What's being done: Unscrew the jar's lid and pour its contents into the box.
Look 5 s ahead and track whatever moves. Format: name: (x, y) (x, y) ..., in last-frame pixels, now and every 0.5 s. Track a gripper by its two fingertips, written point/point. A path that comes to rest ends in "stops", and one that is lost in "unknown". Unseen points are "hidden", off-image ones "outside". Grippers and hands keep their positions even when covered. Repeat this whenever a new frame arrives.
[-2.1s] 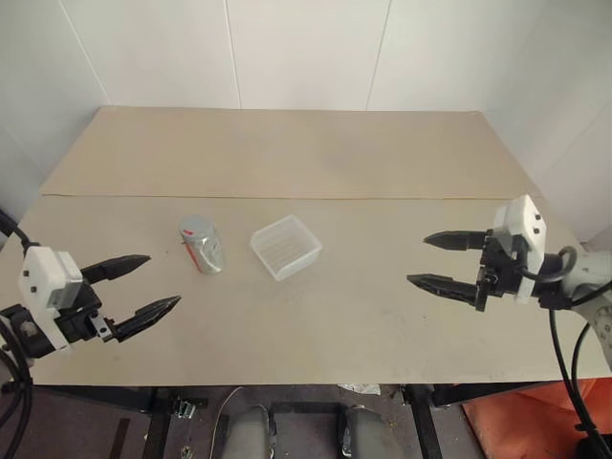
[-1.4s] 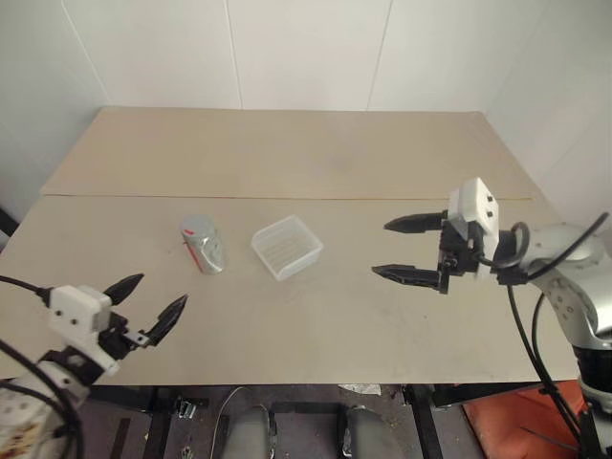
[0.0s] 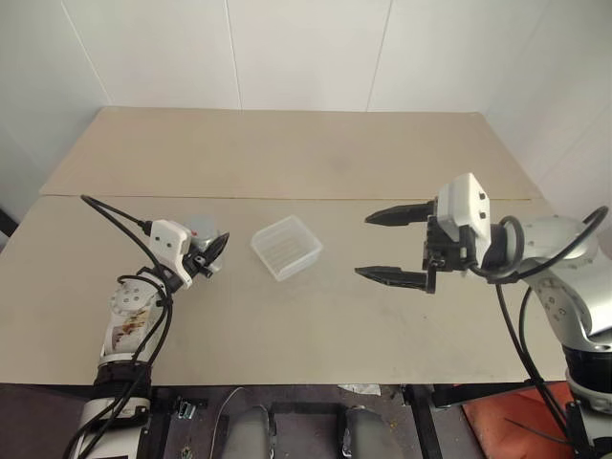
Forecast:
foil-wrapped jar: (204, 248) (230, 215) (262, 223) (264, 225) (264, 235) (243, 227) (245, 221) (234, 221) (226, 222) (244, 219) (240, 218)
grey lid with red mark: (200, 228) (224, 187) (258, 195) (261, 197) (261, 204) (238, 196) (241, 191) (228, 191) (219, 192) (238, 189) (234, 188)
left gripper: (196, 221)/(229, 233) (257, 195)/(265, 218) (294, 205)/(298, 229) (293, 209)/(298, 234) (293, 224)/(297, 253) (284, 212)/(279, 241) (280, 202)/(281, 228) (269, 203)/(270, 228) (262, 204)/(263, 230) (279, 201)/(280, 227) (275, 200)/(276, 226)
right gripper: (364, 220)/(354, 270) (293, 178)/(279, 230) (256, 169)/(236, 210) (247, 177)/(237, 208) (247, 185)/(259, 226) (270, 178)/(271, 221) (261, 163)/(243, 206) (267, 149)/(242, 187) (292, 137)/(268, 176) (252, 149)/(229, 193) (258, 151)/(233, 192)

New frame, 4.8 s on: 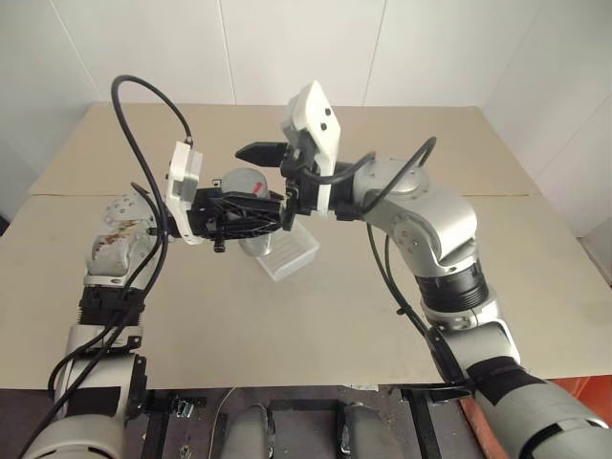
foil-wrapped jar: (250, 216) (227, 222) (240, 218) (246, 218) (235, 219) (242, 216) (243, 216) (240, 218) stops
grey lid with red mark: (244, 186) (219, 192) (232, 187) (240, 186) (229, 188) (236, 184) (237, 184) (234, 187) (231, 188) (233, 188) (234, 180)
left gripper: (285, 198)/(285, 224) (261, 203)/(263, 229) (273, 199)/(276, 225) (281, 199)/(283, 225) (269, 200)/(272, 225) (277, 197)/(278, 223) (279, 197)/(279, 223) (275, 200)/(276, 225) (273, 202)/(274, 227) stops
right gripper: (234, 155)/(208, 199) (294, 145)/(269, 183) (264, 147)/(243, 195) (236, 145)/(209, 192) (263, 143)/(240, 186) (235, 153)/(211, 200) (232, 156)/(208, 202) (246, 162)/(227, 210) (253, 168)/(239, 218) (233, 161)/(213, 209) (226, 159)/(210, 194)

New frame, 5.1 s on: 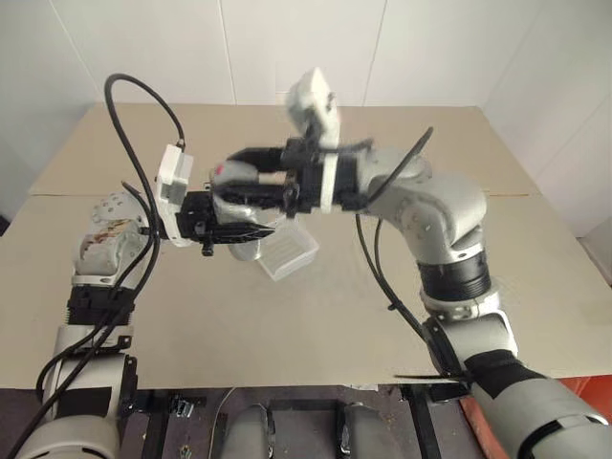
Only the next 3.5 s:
foil-wrapped jar: (240, 221) (223, 215) (243, 184) (271, 176) (274, 176) (219, 193) (219, 217) (220, 241)
grey lid with red mark: (234, 178) (361, 240) (362, 270) (365, 283) (363, 282) (361, 279) stops
left gripper: (274, 204)/(275, 230) (251, 197)/(257, 220) (264, 174)/(272, 177) (293, 179)/(302, 176) (295, 177)/(305, 173) (209, 172)/(244, 186) (199, 197)/(233, 215) (188, 223)/(222, 244)
right gripper: (226, 159)/(210, 190) (360, 228)/(342, 247) (348, 229)/(333, 257) (334, 229)/(323, 262) (332, 229)/(321, 263) (334, 220)/(321, 254) stops

